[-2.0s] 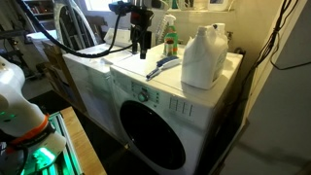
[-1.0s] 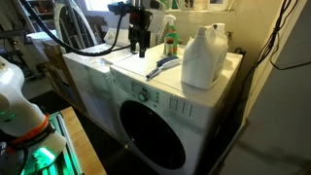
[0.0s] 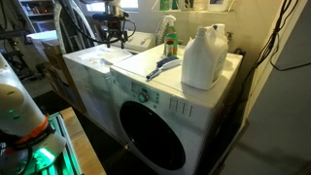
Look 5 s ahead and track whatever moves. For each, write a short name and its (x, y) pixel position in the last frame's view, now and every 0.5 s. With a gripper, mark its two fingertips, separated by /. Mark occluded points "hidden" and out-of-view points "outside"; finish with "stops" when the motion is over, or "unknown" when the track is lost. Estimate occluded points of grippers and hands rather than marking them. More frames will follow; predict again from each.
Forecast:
gripper: (123, 48)/(110, 47) (123, 46)/(110, 46) (123, 45)/(111, 46) (116, 41)/(104, 42) (104, 39)/(94, 41) (101, 40)/(92, 42) (97, 43)/(87, 45) (90, 45)/(80, 48) (91, 46)/(81, 49) (92, 47)/(82, 50) (93, 50)/(83, 53)

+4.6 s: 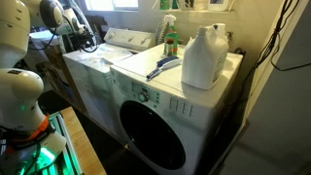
white paper sheet: (96, 54) (96, 54) (96, 54) (96, 54) (96, 54) (96, 53) (96, 43) (96, 32) (95, 21) (95, 18) (96, 17)
gripper: (92, 48)/(82, 51) (93, 51)/(84, 54) (92, 52)/(83, 55) (90, 55)/(81, 58) (89, 56)/(83, 57) (86, 56)/(86, 56) (86, 43)/(86, 43) (85, 27)/(85, 27) (87, 18)/(86, 18) (83, 14)/(83, 14) (80, 12)/(80, 12)

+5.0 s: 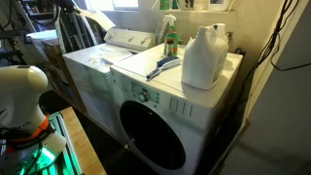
white paper sheet: (96, 17) (98, 16) (104, 18) (114, 27) (123, 36) (129, 40) (134, 41) (140, 49) (142, 54) (143, 58) (142, 60)
gripper: (80, 12)/(80, 12) (79, 10)/(79, 10) (85, 11)/(85, 11) (99, 18)/(99, 18) (109, 31)/(109, 31) (110, 32)/(110, 32) (118, 35)/(118, 35) (127, 42)/(127, 43) (132, 48)/(132, 48) (133, 54)/(133, 54) (131, 59)/(130, 60)

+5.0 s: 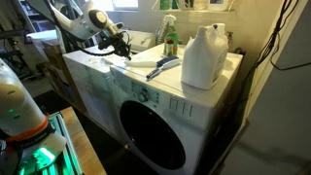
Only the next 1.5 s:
gripper: (131, 59)/(130, 60) (131, 60)/(128, 61) (128, 48)/(119, 50) (121, 29)/(112, 30)

